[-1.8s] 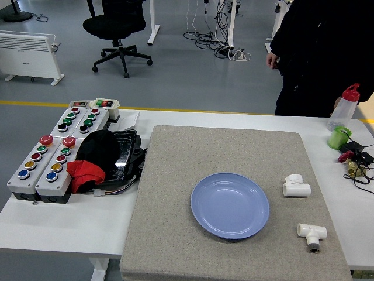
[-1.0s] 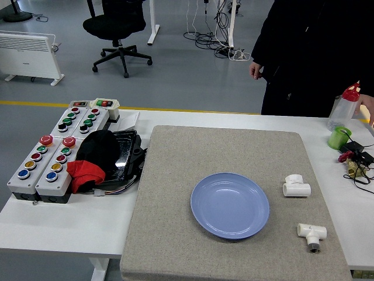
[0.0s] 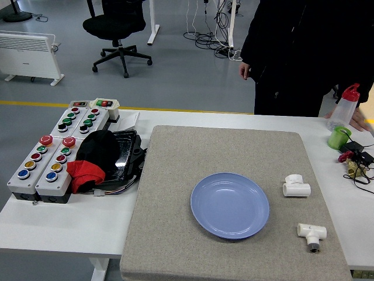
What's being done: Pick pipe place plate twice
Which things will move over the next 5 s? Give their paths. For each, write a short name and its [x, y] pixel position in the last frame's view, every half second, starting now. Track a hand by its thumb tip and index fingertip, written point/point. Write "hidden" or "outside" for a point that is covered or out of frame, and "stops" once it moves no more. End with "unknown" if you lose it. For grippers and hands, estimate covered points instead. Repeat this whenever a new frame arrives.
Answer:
plain white pipe tee fitting: [296, 186] [296, 186] [296, 186] [296, 186] [296, 186] [296, 186] [296, 186] [296, 186] [293, 184] [286, 152] [251, 172]
robot hand: outside outside [320, 159]/[338, 129] [313, 179]/[314, 147] [305, 192]/[296, 158] [301, 197]/[290, 163] [302, 201]/[292, 168] [300, 198]/[289, 174] [297, 197]/[286, 173] [288, 164]/[279, 141] [254, 184]/[242, 161]
human hand on the left: [245, 79]/[241, 77] [240, 80]/[237, 78] [241, 79]/[237, 77] [240, 77]/[235, 76] [236, 35]/[231, 32] [227, 38]/[222, 36] [243, 70]/[240, 67] [243, 77]/[240, 75] [245, 80]/[241, 78] [278, 92]/[274, 89] [286, 94]/[283, 91]
human hand on the right: [325, 117]/[362, 131] [324, 117]/[362, 131] [325, 117]/[362, 131] [326, 117]/[362, 131] [328, 117]/[362, 131] [330, 117]/[362, 131] [331, 117]/[362, 131] [331, 117]/[362, 131] [331, 117]/[362, 131] [357, 115]/[370, 128] [358, 122]/[371, 132]

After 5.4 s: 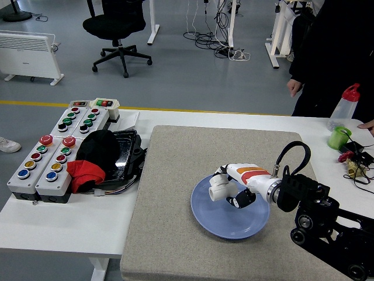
plain white pipe tee fitting: [223, 188] [218, 199] stops
white pipe tee with metal thread: hidden hidden [312, 237] [312, 237] [312, 237] [311, 236] [309, 233] [307, 222] [309, 200] [281, 187] [256, 190]
robot hand: [228, 199]/[213, 176] [221, 208]/[210, 170] [250, 180]/[245, 140] [297, 214]/[285, 171] [307, 244]/[290, 203] [313, 249]/[295, 215] [312, 246]/[296, 219] [308, 234]/[294, 209] [305, 211]/[292, 186] [276, 198]/[264, 175] [251, 201]/[240, 178]
human hand on the left: [293, 96]/[290, 93] [290, 94]/[287, 91] [285, 95]/[282, 91] [285, 95]/[280, 92] [276, 93]/[272, 91] [272, 93]/[266, 92] [270, 91]/[265, 90] [272, 92]/[266, 90] [271, 91]/[266, 89] [280, 94]/[275, 91] [293, 83]/[290, 80]
human hand on the right: [358, 126]/[372, 135] [359, 126]/[373, 136] [360, 127]/[373, 136] [360, 127]/[373, 136] outside outside outside outside outside [366, 126]/[372, 134] [365, 124]/[373, 135]

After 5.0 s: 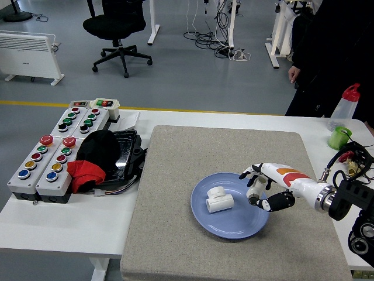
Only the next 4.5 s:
white pipe tee with metal thread: [256, 190] [250, 201] [248, 203] [248, 203] [248, 203] [248, 203] [248, 203] [248, 202] [247, 201] [248, 197]
robot hand: [251, 201]/[240, 178] [249, 205]/[236, 172] [253, 198]/[240, 162] [281, 158]/[285, 121] outside outside outside outside outside outside
human hand on the left: [293, 83]/[290, 80] [297, 75]/[296, 72] [291, 70]/[292, 71] [289, 69]/[291, 70] [287, 71]/[286, 70] [278, 79]/[274, 78] [271, 93]/[263, 96] [263, 136]/[258, 151] [253, 186]/[255, 212] [251, 184]/[249, 205]
human hand on the right: [365, 124]/[373, 135] outside [351, 107]/[358, 107] [339, 105]/[347, 106] [343, 111]/[349, 112] [354, 117]/[365, 125] [354, 118]/[367, 125] outside outside outside

